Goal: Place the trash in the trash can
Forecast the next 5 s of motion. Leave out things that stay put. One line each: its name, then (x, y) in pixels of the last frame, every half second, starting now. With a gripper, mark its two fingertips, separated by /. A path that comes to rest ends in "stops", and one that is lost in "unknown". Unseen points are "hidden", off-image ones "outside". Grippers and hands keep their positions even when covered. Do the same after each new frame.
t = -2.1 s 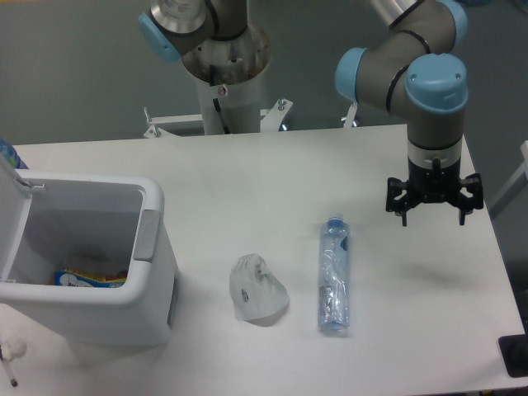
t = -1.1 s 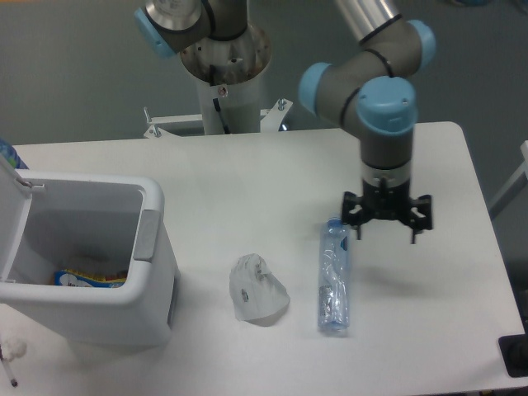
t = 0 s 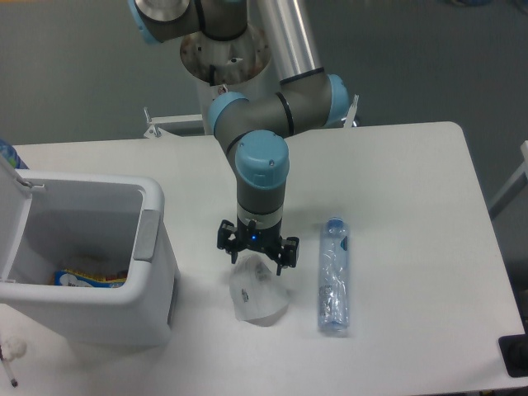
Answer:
crumpled white wrapper: (257, 290) (277, 300) (293, 304) (293, 295) (202, 253) (118, 246) (102, 265) (103, 271) stops
blue and yellow packet: (89, 280) (89, 280) (89, 280) (89, 280) (89, 280) (89, 280) (70, 273) (64, 271) stops
gripper: (277, 271)/(234, 260) (275, 267)/(275, 267) (295, 273)/(295, 273) (291, 258)/(291, 258) (191, 207)/(191, 207) (110, 197)/(99, 193) (122, 194)/(60, 173) (291, 227)/(228, 223) (351, 282)/(302, 283) (350, 302)/(304, 306) (348, 305)/(303, 307)

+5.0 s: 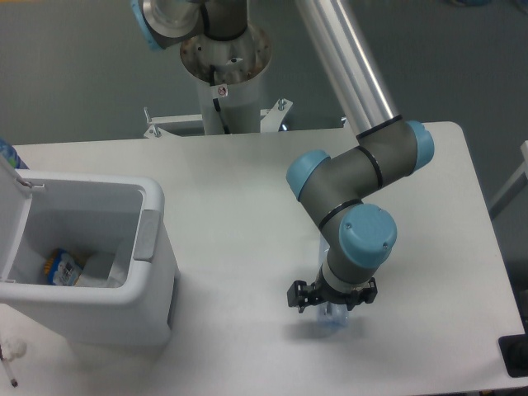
clear plastic bottle: (334, 276) (324, 274) (328, 275) (328, 279) (307, 286) (235, 263) (124, 224) (69, 234) (76, 267) (86, 268) (95, 268)
gripper: (348, 305)/(303, 307) (349, 313)/(304, 314) (336, 317)/(315, 318) (339, 321)/(323, 321) (323, 319)/(302, 318) (250, 286)/(223, 275) (108, 221)/(77, 202) (16, 233)/outside (66, 254)/outside (207, 268)/(139, 236) (374, 248)/(319, 236)

